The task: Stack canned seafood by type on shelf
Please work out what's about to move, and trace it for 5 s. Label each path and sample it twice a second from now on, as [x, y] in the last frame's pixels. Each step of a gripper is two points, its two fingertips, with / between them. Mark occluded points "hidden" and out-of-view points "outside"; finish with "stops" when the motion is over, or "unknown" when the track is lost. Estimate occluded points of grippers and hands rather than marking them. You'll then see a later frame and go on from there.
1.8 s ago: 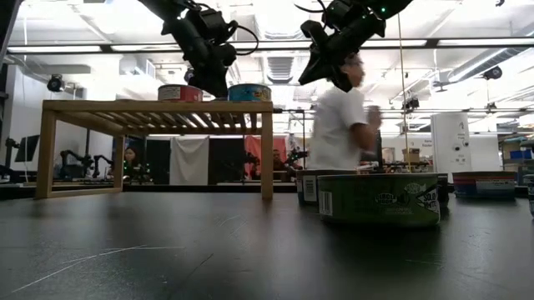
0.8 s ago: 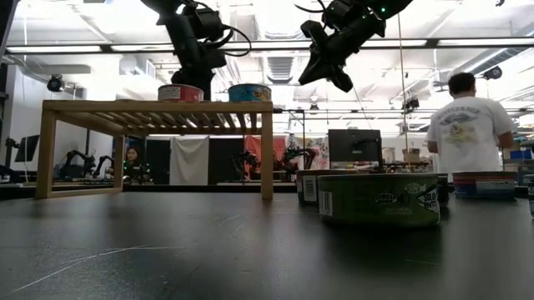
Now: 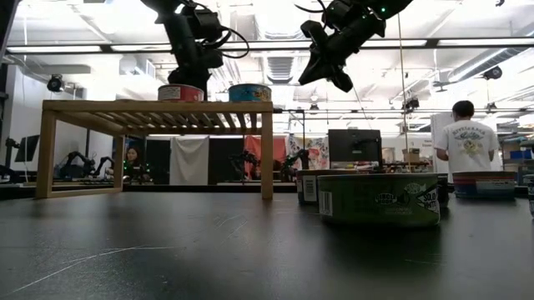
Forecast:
left gripper: [207, 100]/[201, 100] [209, 97]/[204, 97] outside outside outside [228, 2]/[224, 0] [230, 3]/[226, 0] [240, 17]/[237, 13] [262, 50]/[262, 45] [285, 83]/[287, 77] [305, 115]/[309, 109]
right gripper: [299, 81]/[302, 84] [299, 81]/[302, 84] [309, 80]/[313, 83] [318, 79]/[324, 82] [337, 78]/[343, 81] [389, 79]/[397, 81] [411, 115]/[419, 117] [424, 139]/[431, 142] [422, 147]/[429, 150] [420, 155]/[427, 158] [405, 154]/[411, 158]

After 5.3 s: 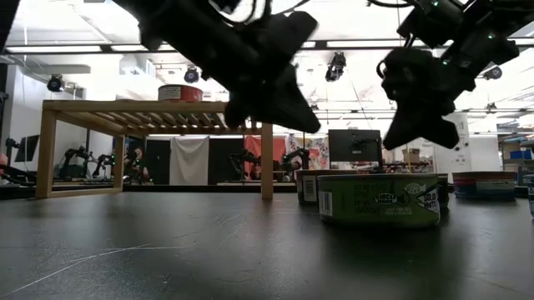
blue and orange pull-tab can: [330, 187] [330, 187] [330, 187] [330, 187] [330, 187] [330, 187] [330, 187] [329, 185] [323, 173] [321, 172] [318, 171]
left gripper: [315, 133]/[320, 127] [329, 136]/[334, 131] [322, 137]/[327, 132] [315, 138]/[319, 133] [310, 141]/[314, 136] [312, 156]/[316, 151] [314, 170]/[319, 165] [313, 172]/[318, 167] [310, 179]/[315, 174] stops
right gripper: [384, 145]/[389, 150] [376, 148]/[381, 153] [369, 153]/[374, 158] [361, 157]/[366, 162] [354, 159]/[359, 165] [349, 151]/[356, 164] [343, 142]/[353, 162] [340, 141]/[352, 166] [330, 144]/[345, 175] [328, 141]/[342, 175] [325, 147]/[342, 177]

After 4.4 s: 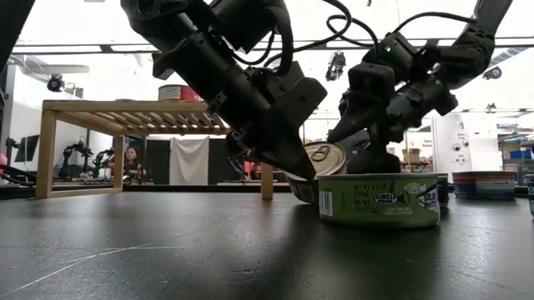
blue and orange pull-tab can: [321, 172] [319, 171] [316, 170] [340, 142] [319, 72] [276, 39] [243, 47] [239, 54] [256, 28] [265, 15] [265, 19]
left gripper: [310, 180]/[315, 175] [311, 182]/[316, 177] [311, 184]/[316, 179] [300, 143]/[304, 138] [281, 72]/[286, 67] [258, 26]/[262, 20] outside outside outside [247, 10]/[240, 0] [260, 24]/[255, 3]
right gripper: [328, 140]/[342, 175] [326, 146]/[342, 176] [324, 152]/[341, 178] [350, 118]/[368, 146] [329, 48]/[341, 77] [284, 16]/[294, 46] [249, 27]/[259, 54] [243, 36]/[252, 60] [261, 14]/[268, 33] [273, 1]/[278, 20] [274, 3]/[279, 23]

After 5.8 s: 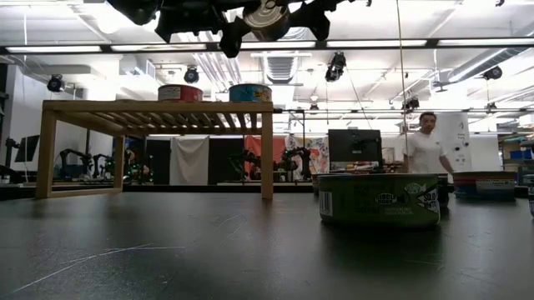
blue and orange pull-tab can: [267, 18] [268, 18] [264, 26] [243, 49] [211, 78] [204, 85] [202, 88] [202, 89] [202, 90] [203, 92] [206, 94]
left gripper: [269, 26]/[263, 2] [267, 28]/[262, 4] [262, 36]/[259, 12] [237, 59]/[238, 38] [204, 85]/[210, 68] [196, 92]/[205, 77] [194, 94]/[203, 79] [194, 95]/[202, 78] [194, 96]/[202, 79] [193, 97]/[202, 80] [190, 93]/[199, 75]
right gripper: [275, 2]/[280, 23] [275, 2]/[280, 29] [278, 13]/[282, 39] [283, 25]/[294, 52] stops

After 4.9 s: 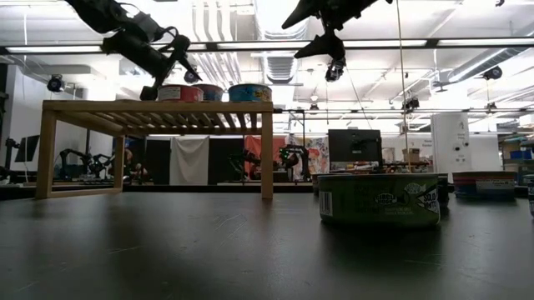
left gripper: [193, 98]/[202, 81] [177, 73]/[187, 51] [150, 71]/[166, 49] [130, 67]/[149, 43] [132, 38]/[146, 8] [143, 30]/[156, 0] [170, 21]/[175, 0] [207, 29]/[205, 21] outside outside outside
right gripper: [282, 28]/[293, 56] [282, 29]/[293, 56] [286, 35]/[296, 59] [290, 42]/[300, 62] [323, 71]/[337, 83] [372, 88]/[379, 93] [385, 107]/[390, 111] [383, 131]/[388, 135] [388, 157]/[394, 161] [384, 178]/[392, 182] [354, 178]/[362, 182]

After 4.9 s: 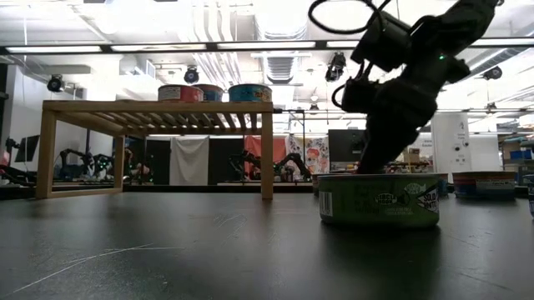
left gripper: outside outside [232, 73]/[235, 64] [227, 90]/[230, 82] [221, 115]/[225, 107] [245, 129]/[248, 120] [273, 145]/[277, 136] [268, 161]/[272, 152] [263, 174]/[267, 166] [261, 177]/[265, 170] [261, 178]/[265, 170]
right gripper: [353, 178]/[360, 182] [360, 179]/[367, 182] [367, 180]/[374, 183] [350, 179]/[357, 183] [323, 175]/[328, 179] [319, 165]/[324, 170] [320, 162]/[325, 167] [320, 162]/[325, 167] [313, 162]/[325, 174] [302, 166]/[324, 185] [295, 171]/[323, 193]

